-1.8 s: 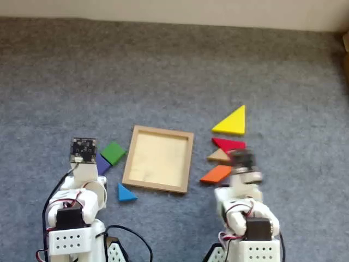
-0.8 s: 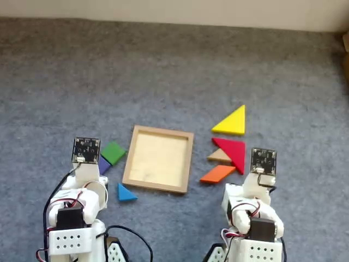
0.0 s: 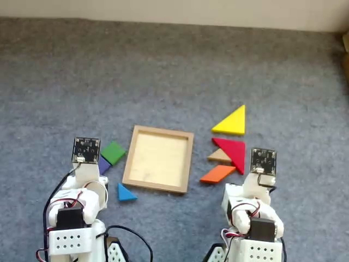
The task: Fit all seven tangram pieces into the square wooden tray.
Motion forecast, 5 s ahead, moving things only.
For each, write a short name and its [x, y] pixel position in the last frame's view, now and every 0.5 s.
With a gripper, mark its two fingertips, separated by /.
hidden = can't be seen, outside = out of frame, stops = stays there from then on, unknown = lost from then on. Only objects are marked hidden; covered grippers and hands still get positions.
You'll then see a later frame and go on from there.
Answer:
large yellow triangle: [233, 123] [233, 123] [233, 123] [233, 123] [233, 123] [232, 125] [231, 127] [230, 127] [228, 127] [225, 127] [224, 128]
right gripper: [246, 189]/[253, 190] [256, 187]/[263, 189] [271, 165]/[278, 167] [251, 134]/[261, 136] [234, 119]/[250, 126] [231, 118]/[248, 128] [231, 119]/[248, 130] [230, 119]/[247, 128] [232, 119]/[247, 127] [235, 121]/[248, 126] [234, 122]/[247, 126]

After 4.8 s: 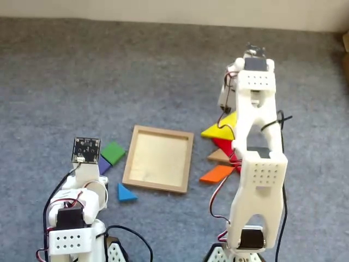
large yellow triangle: [225, 127] [222, 130] [220, 132] [219, 134] [228, 140] [233, 153] [230, 165] [230, 165] [229, 166] stops
large red triangle: [233, 152] [234, 152] [234, 153] [234, 153] [236, 156] [240, 159] stops
small tan triangle: [219, 156] [219, 156] [218, 157] [218, 158] [217, 160] [216, 161] [215, 162] [215, 162] hidden hidden hidden
right gripper: [237, 121]/[249, 125] [230, 124]/[244, 127] [223, 127]/[239, 128] [220, 129]/[236, 129] [232, 133]/[245, 130] [240, 143]/[252, 137] [237, 155]/[250, 149] [231, 162]/[246, 158] [226, 164]/[244, 160] [222, 166]/[243, 163] [222, 167]/[243, 164]

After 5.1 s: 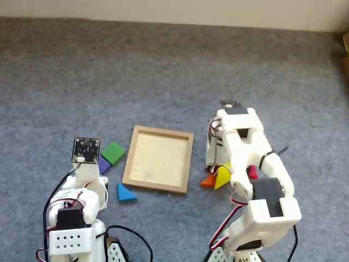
right gripper: [222, 168]/[243, 164] [222, 167]/[243, 164] [222, 167]/[243, 165] [221, 170]/[242, 166] [220, 171]/[240, 167] [220, 169]/[240, 166] [217, 168]/[238, 164] [216, 170]/[237, 166] [218, 170]/[238, 166] [217, 170]/[237, 166] [217, 169]/[235, 166]

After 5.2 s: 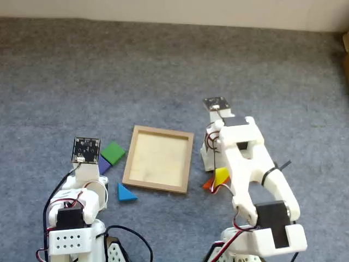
large yellow triangle: [224, 168] [220, 168] [221, 168] [220, 168] [219, 173] [216, 173] [204, 173] [201, 170] [198, 168] [193, 167] [177, 168]
square wooden tray: [159, 159] [159, 159] [159, 159] [159, 159] [159, 159] [159, 159] [159, 159] [158, 159] [158, 159] [156, 158] [149, 156]
right gripper: [217, 169]/[234, 165] [213, 169]/[230, 165] [214, 169]/[231, 165] [214, 169]/[230, 165] [213, 173]/[228, 168] [211, 174]/[225, 168] [200, 175]/[214, 169] [199, 172]/[213, 166] [199, 169]/[212, 163] [195, 167]/[207, 161] [178, 169]/[188, 163]

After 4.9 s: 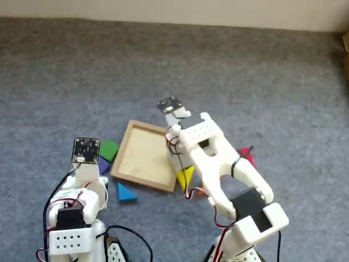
large yellow triangle: [181, 169] [161, 165] [157, 161] [156, 159] [151, 161] [148, 161] [145, 164] [142, 167] [141, 168] [141, 168] [156, 170]
square wooden tray: [150, 156] [146, 154] [146, 154] [146, 154] [146, 154] [146, 154] [146, 154] [146, 154] [146, 154] [146, 154] [158, 156]
right gripper: [182, 169]/[193, 163] [162, 168]/[172, 162] [155, 164]/[165, 157] [156, 163]/[165, 156] [151, 169]/[160, 162] [150, 169]/[159, 162] [148, 169]/[157, 162] [152, 170]/[160, 163] [160, 170]/[169, 163] [165, 170]/[173, 164] [180, 167]/[187, 161]

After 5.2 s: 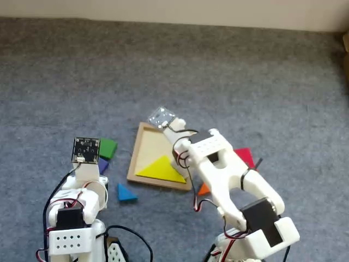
large red triangle: [241, 160] [241, 160] hidden hidden hidden [239, 158] [232, 150] [225, 141] [220, 136] [219, 136] [218, 135]
right gripper: [185, 166]/[193, 160] [191, 163]/[197, 156] [228, 160]/[237, 156] [232, 162]/[242, 155] [235, 163]/[246, 154] [238, 164]/[250, 153] [234, 158]/[246, 149] [231, 153]/[243, 144] [226, 148]/[238, 140] [220, 145]/[232, 136] [214, 142]/[226, 133]

